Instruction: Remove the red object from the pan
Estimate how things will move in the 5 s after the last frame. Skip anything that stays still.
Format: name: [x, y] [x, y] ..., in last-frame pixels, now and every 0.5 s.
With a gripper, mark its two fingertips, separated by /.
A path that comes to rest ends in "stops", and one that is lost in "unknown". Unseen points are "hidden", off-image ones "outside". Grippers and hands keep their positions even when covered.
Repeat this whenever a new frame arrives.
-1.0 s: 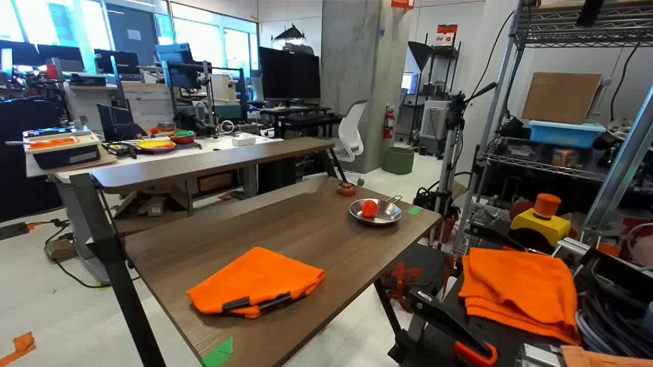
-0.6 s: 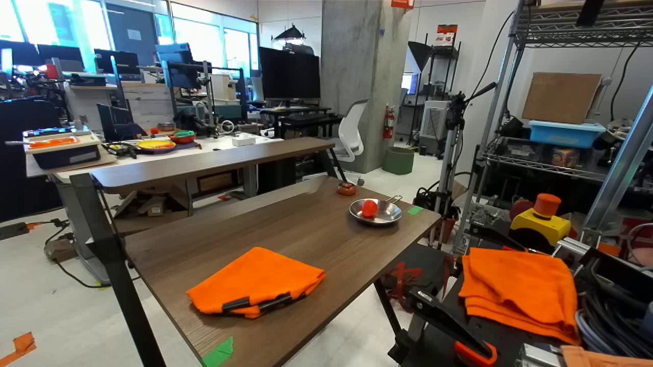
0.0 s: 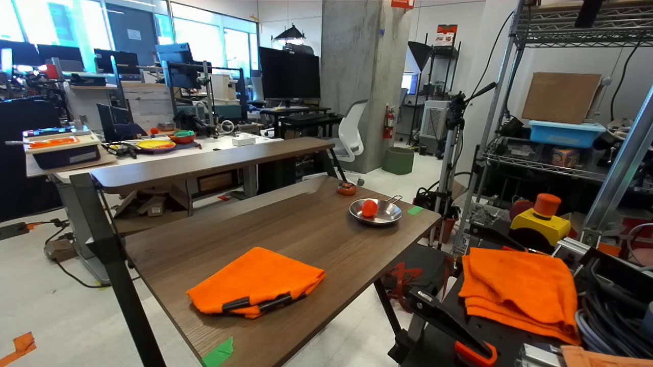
red ball: [369, 209] [369, 209] [369, 209] [369, 209] [369, 209] [369, 209] [369, 209] [369, 209] [368, 209] [369, 202] [371, 173]
gripper: [584, 28]/[589, 2] [528, 65]/[514, 50] [472, 98]/[448, 90] [437, 123]/[408, 120] [409, 149]/[379, 149] [391, 164]/[361, 164] [386, 182]/[356, 182] [385, 199]/[355, 201] [379, 208]/[357, 210] [376, 211]/[361, 212] [379, 179]/[362, 179]

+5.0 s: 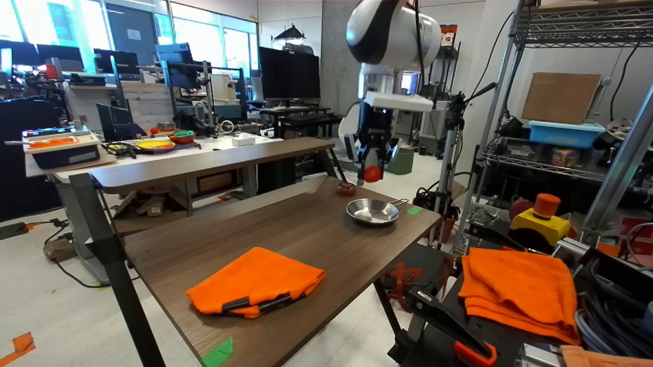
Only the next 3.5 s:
red ball: [371, 173] [336, 127] [305, 145] [298, 173] [294, 200] [299, 209] stops
gripper: [379, 179]/[362, 179] [343, 133]/[324, 130] [314, 152]/[294, 150] [300, 186]/[281, 186] [303, 202]/[285, 204] [310, 212]/[293, 215] [319, 197]/[287, 204] unknown

